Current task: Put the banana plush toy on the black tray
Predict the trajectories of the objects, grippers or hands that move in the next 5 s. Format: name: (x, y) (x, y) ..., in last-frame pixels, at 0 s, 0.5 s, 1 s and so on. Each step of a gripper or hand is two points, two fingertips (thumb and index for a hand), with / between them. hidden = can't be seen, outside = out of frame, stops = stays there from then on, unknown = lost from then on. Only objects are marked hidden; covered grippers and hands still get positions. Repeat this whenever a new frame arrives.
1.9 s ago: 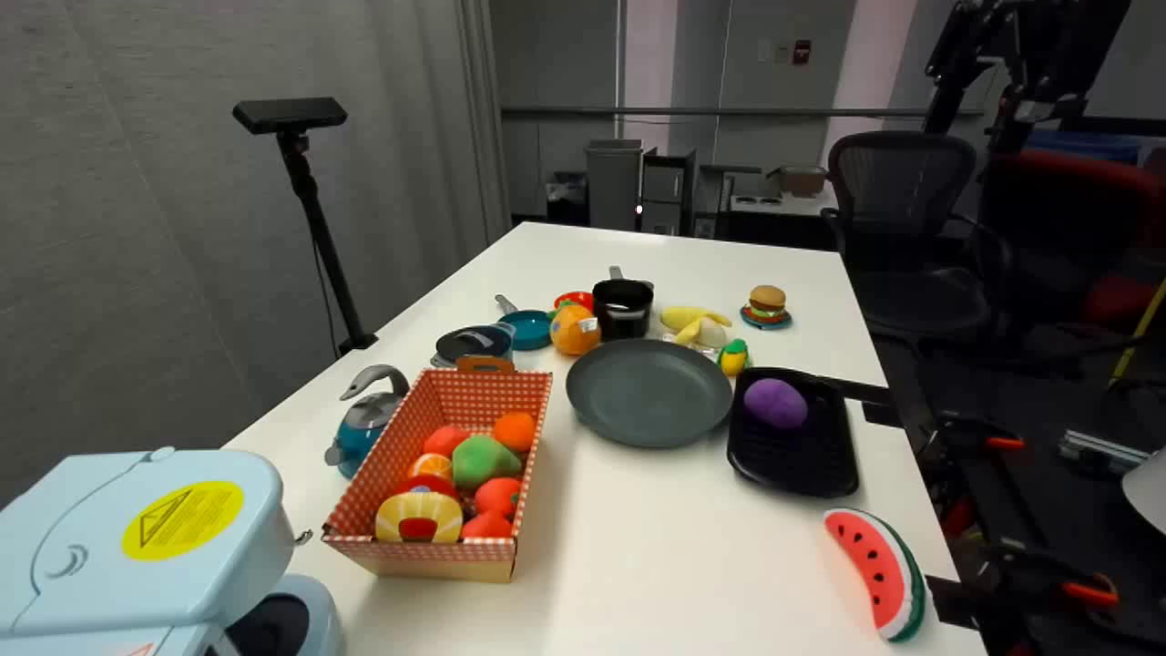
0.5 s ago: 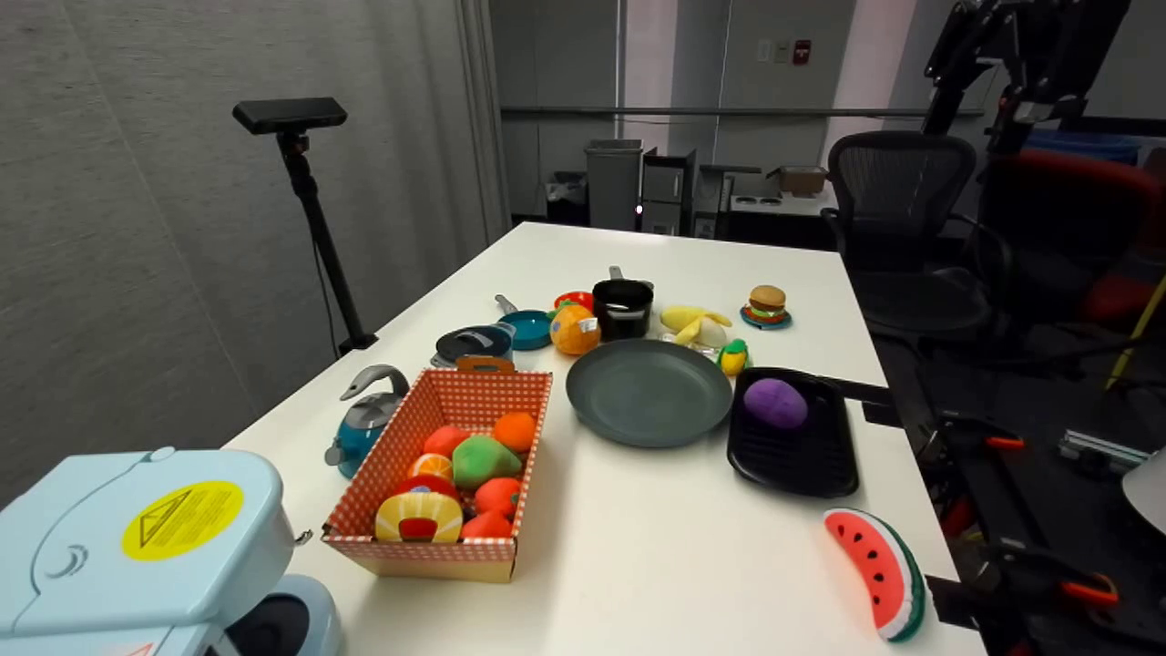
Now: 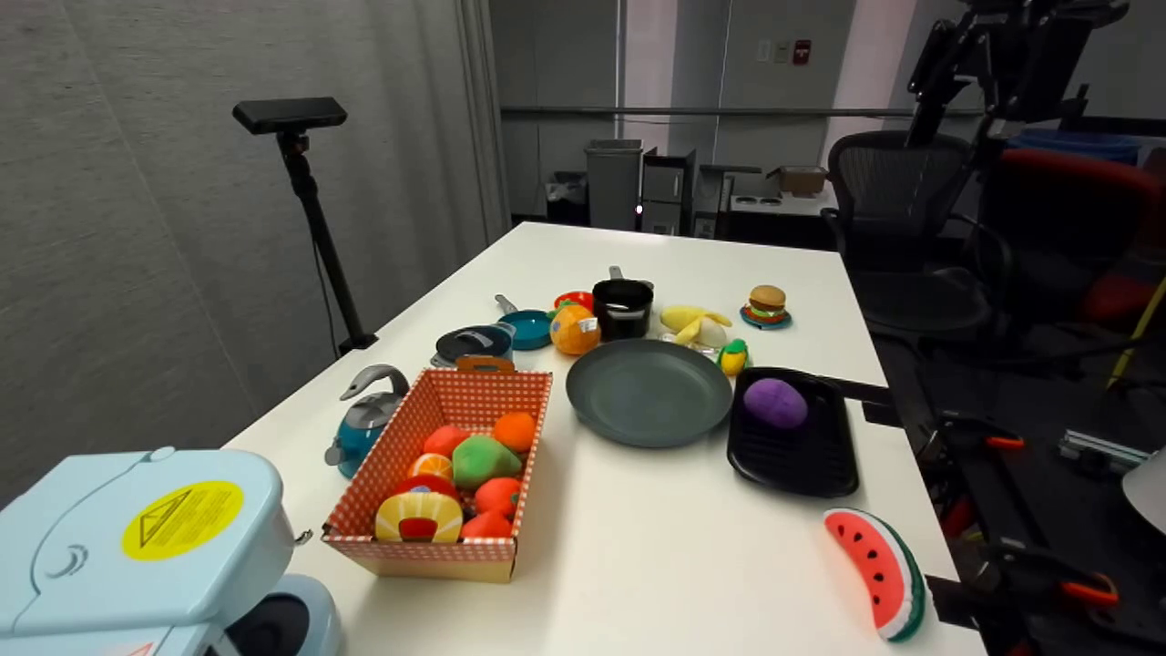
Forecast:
human hand: outside outside outside outside outside (1135, 224)/(1118, 251) (1109, 246)/(1090, 271) (1088, 264)/(1067, 287) (1083, 283)/(1058, 293) (1086, 296)/(1058, 299) (1092, 298)/(1062, 301)
gripper: (915, 146)/(969, 167) (863, 165)/(890, 184) (833, 184)/(838, 201) (797, 205)/(787, 223) (775, 228)/(755, 247) (757, 240)/(732, 259) (745, 254)/(718, 274) (733, 269)/(708, 290) (717, 281)/(693, 303) (712, 300)/(690, 322) (708, 314)/(692, 330)

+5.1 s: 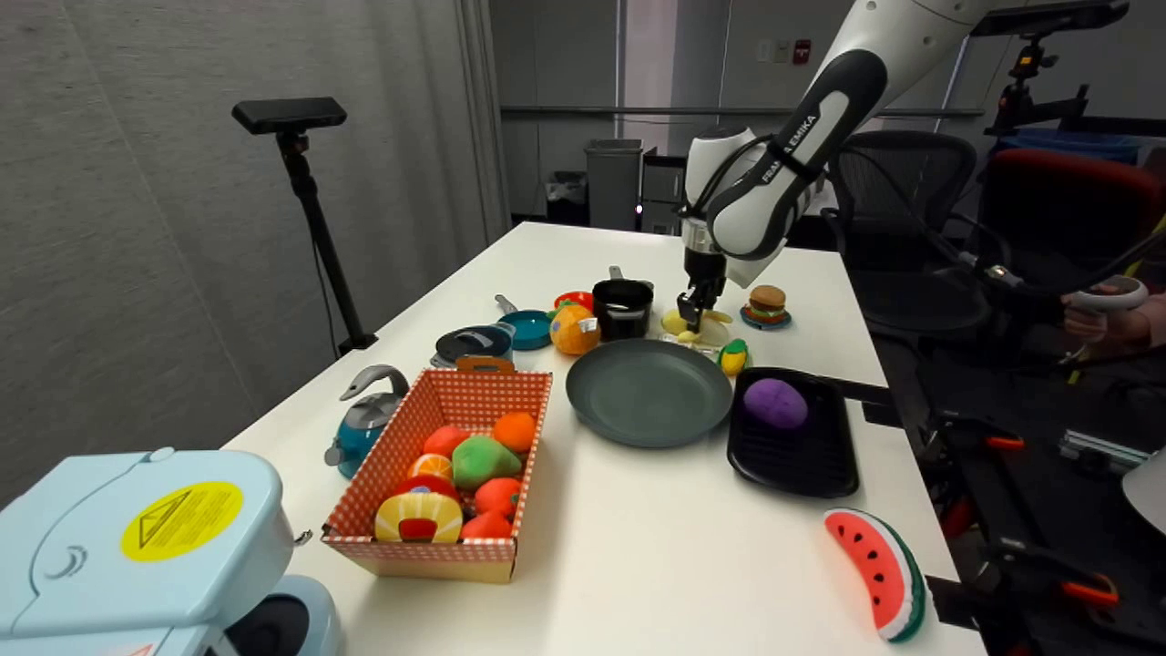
yellow banana plush toy: (694, 328) (689, 325) (670, 323) (645, 314) (621, 310) (615, 306) (607, 305) (602, 321) (609, 351) (634, 392) (687, 395)
human hand: (1093, 297)/(1064, 301) (1139, 275)/(1119, 285) outside outside outside outside outside outside outside outside outside
gripper: (705, 317)/(694, 330) (694, 322)/(692, 325) (674, 321)/(672, 324) (650, 310)/(648, 314) (627, 308)/(625, 311) (622, 304)/(622, 307) (612, 296)/(611, 300) (609, 313)/(610, 317) (615, 344)/(618, 349) (638, 381)/(643, 387) (690, 386)/(696, 392)

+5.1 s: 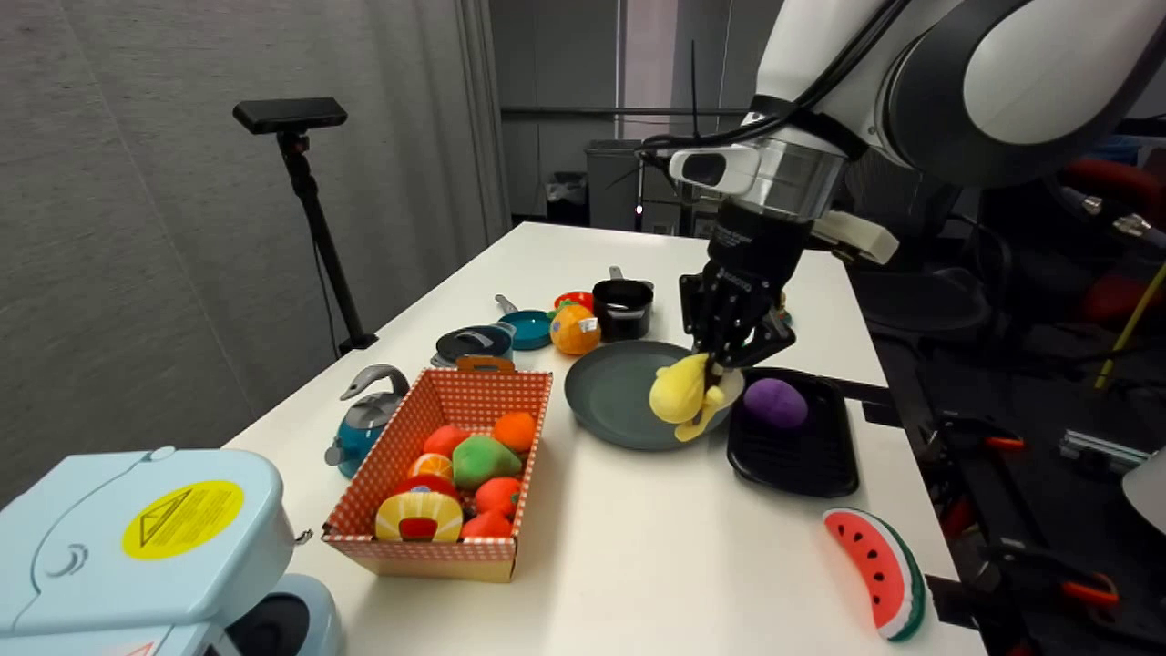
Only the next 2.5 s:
yellow banana plush toy: (694, 394) (756, 371) (785, 375) (811, 383) (819, 413) (822, 431)
gripper: (698, 382)/(704, 387) (758, 360)/(764, 365) (809, 371)/(815, 376) (813, 370)/(818, 374) (815, 373)/(836, 393) (812, 363)/(853, 401)

